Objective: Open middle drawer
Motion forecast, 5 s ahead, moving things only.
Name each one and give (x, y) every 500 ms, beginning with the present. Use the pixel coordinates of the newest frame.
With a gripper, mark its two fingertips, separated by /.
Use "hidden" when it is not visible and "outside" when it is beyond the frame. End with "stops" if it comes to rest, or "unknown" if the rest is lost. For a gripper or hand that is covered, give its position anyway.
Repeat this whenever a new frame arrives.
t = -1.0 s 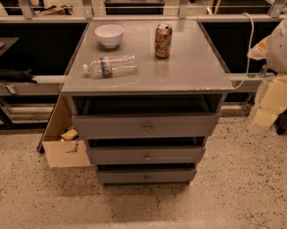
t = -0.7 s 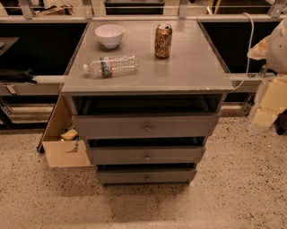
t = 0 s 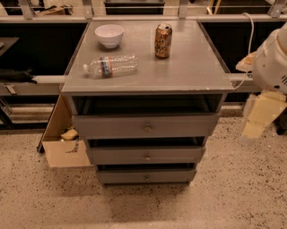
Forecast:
robot gripper: (236, 67)/(246, 141) (225, 95)/(238, 163) (211, 125)/(229, 185) (203, 142)/(222, 197) (194, 146)/(214, 196) (184, 149)/(204, 195) (179, 152)/(199, 195) (179, 148)/(197, 189) (177, 144)/(192, 182) (174, 142)/(187, 181) (173, 141)/(182, 178)

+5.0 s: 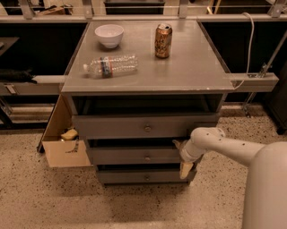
gray drawer with round knob: (147, 149) (147, 152) (147, 154) (147, 157) (147, 160) (147, 160) (147, 163) (147, 168) (147, 169) stops
robot gripper: (173, 141)/(182, 178) (171, 145)/(178, 174) (169, 150)/(174, 170) (168, 152)/(173, 172) (167, 150)/(181, 187) (167, 156)/(184, 191) (169, 164)/(182, 193) (171, 174)/(179, 194) (173, 177)/(177, 193) stops

